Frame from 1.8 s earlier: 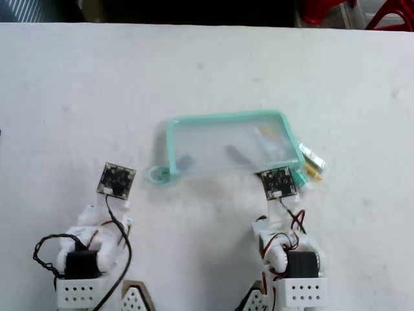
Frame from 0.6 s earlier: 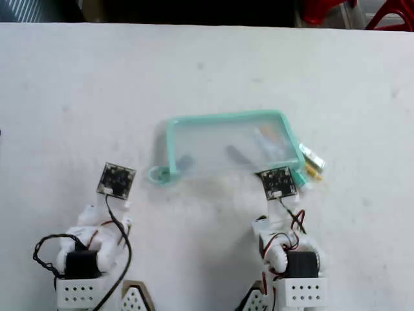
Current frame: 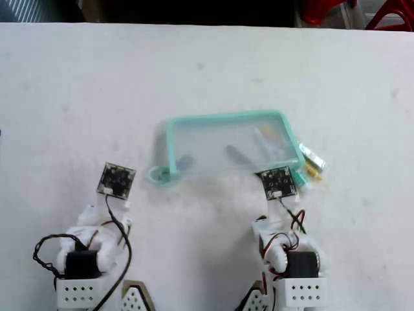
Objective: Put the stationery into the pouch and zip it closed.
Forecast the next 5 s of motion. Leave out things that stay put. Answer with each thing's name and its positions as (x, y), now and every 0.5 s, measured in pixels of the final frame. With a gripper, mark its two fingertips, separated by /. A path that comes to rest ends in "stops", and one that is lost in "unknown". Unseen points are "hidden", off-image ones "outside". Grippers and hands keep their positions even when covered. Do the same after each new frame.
left gripper: (115, 213)/(122, 215) (115, 213)/(122, 215) (115, 213)/(122, 215) (115, 213)/(122, 215) (118, 212)/(125, 215) (108, 201)/(116, 203) (89, 193)/(96, 194) (85, 193)/(93, 193) (85, 192)/(93, 192) (85, 192)/(93, 192) (74, 195)/(82, 194)
right gripper: (270, 211)/(277, 209) (268, 205)/(276, 203) (270, 182)/(278, 180) (290, 173)/(298, 172) (276, 186)/(284, 184) (272, 189)/(280, 187) (272, 189)/(280, 187) (271, 190)/(279, 187) (238, 195)/(250, 177) (183, 209)/(190, 186) (165, 192)/(174, 171)

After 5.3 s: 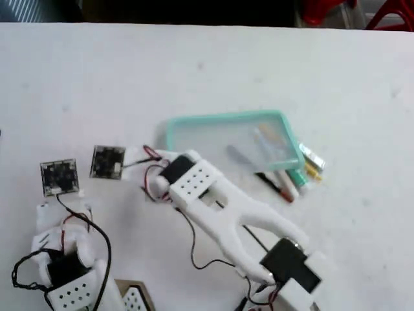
translucent mint zipper pouch: (233, 144) (236, 141) (239, 139) (251, 135) (251, 135) (251, 135) (252, 132) hidden hidden hidden (201, 104)
left gripper: (67, 196)/(75, 195) (49, 209)/(57, 206) (49, 209)/(57, 206) (49, 209)/(57, 206) (52, 210)/(59, 208) (52, 211)/(60, 209) (52, 211)/(60, 209) (56, 208)/(63, 206) (57, 208)/(67, 206) (58, 208)/(71, 206) (58, 209)/(75, 207)
right gripper: (155, 181)/(164, 161) (166, 179)/(179, 159) (172, 174)/(184, 156) (180, 177)/(191, 159) (177, 176)/(186, 161) (175, 168)/(180, 162) (180, 111)/(185, 106) outside outside outside (210, 0)/(220, 0)

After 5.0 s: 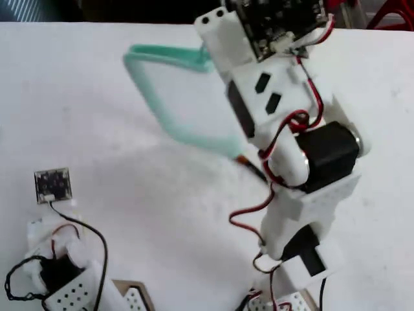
translucent mint zipper pouch: (201, 104) (185, 162) (191, 133) (202, 159) (183, 173) (184, 188) (197, 203) (194, 201) (181, 195) (180, 184) (183, 171)
left gripper: (58, 209)/(75, 207) (59, 210)/(79, 209) (59, 210)/(79, 209) (59, 210)/(79, 209) (71, 184)/(97, 185) (89, 168)/(122, 176) (111, 158)/(153, 178) (147, 183)/(180, 216) (162, 190)/(196, 227) (165, 181)/(196, 211) (165, 167)/(190, 187)
right gripper: (210, 0)/(220, 0) (188, 10)/(200, 5) (188, 0)/(201, 0) (195, 33)/(209, 29) (163, 58)/(176, 53) (145, 80)/(156, 74) (136, 100)/(146, 93) (148, 138)/(156, 130) (142, 136)/(151, 127) (144, 121)/(153, 113) (161, 107)/(171, 100)

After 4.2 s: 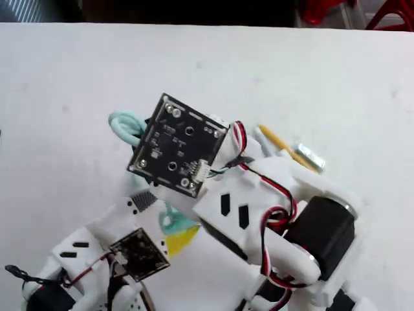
translucent mint zipper pouch: (179, 191) (181, 179) (184, 167) (186, 154) (190, 145) (192, 146) (189, 146) (188, 146) stops
left gripper: (164, 189)/(200, 225) (165, 175)/(194, 202) (165, 162)/(188, 178) (166, 149)/(182, 154) (174, 148)/(184, 154) (175, 148)/(187, 155) (171, 149)/(185, 160) (170, 149)/(184, 160) stops
right gripper: (134, 129)/(143, 121) (151, 115)/(160, 108) (168, 102)/(177, 95) (185, 88)/(195, 83) (221, 103)/(232, 98) (224, 130)/(245, 112) (191, 188)/(213, 140) (186, 183)/(206, 145) (182, 178)/(198, 150) (186, 177)/(203, 152) (182, 172)/(195, 154)

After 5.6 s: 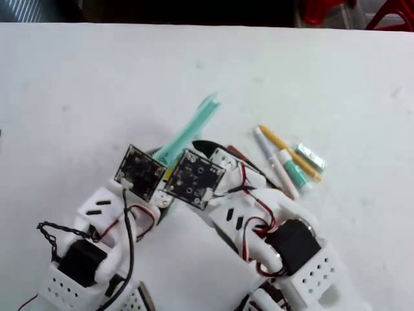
left gripper: (167, 147)/(182, 158) (167, 154)/(191, 169) (164, 159)/(196, 172) (165, 162)/(195, 168) (165, 160)/(184, 163) (166, 162)/(184, 164) (167, 162)/(185, 165) (168, 163)/(185, 165) (168, 163)/(185, 165) (166, 163)/(183, 165) (163, 162)/(180, 163)
right gripper: (179, 161)/(192, 142) (187, 153)/(198, 139) (196, 142)/(205, 133) (200, 139)/(211, 130) (198, 138)/(208, 130) (213, 125)/(223, 116) (229, 105)/(239, 98) (241, 92)/(250, 86) (246, 87)/(256, 81) (247, 94)/(287, 74) (246, 119)/(307, 82)

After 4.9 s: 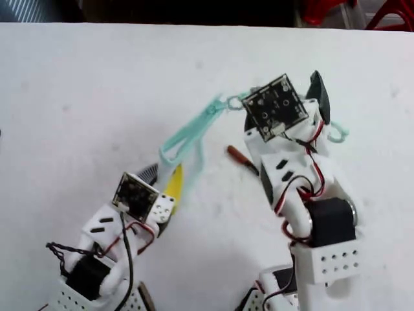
translucent mint zipper pouch: (188, 146) (187, 146) (193, 154) (193, 154) (174, 146) (170, 135) (165, 132) (169, 135) (171, 139) (171, 140) (174, 141)
left gripper: (163, 162)/(180, 163) (162, 162)/(179, 163) (163, 167)/(193, 179) (163, 167)/(195, 179) (146, 161)/(169, 162) (144, 153)/(170, 148) (138, 150)/(165, 145) (142, 153)/(169, 148) (146, 155)/(171, 151) (146, 156)/(171, 152) (147, 157)/(174, 154)
right gripper: (250, 106)/(316, 70) (230, 172)/(268, 132) (245, 162)/(277, 138) (278, 159)/(303, 144) (271, 168)/(294, 159) (250, 176)/(271, 166) (251, 178)/(268, 168) (253, 179)/(265, 171) (255, 179)/(262, 174) stops

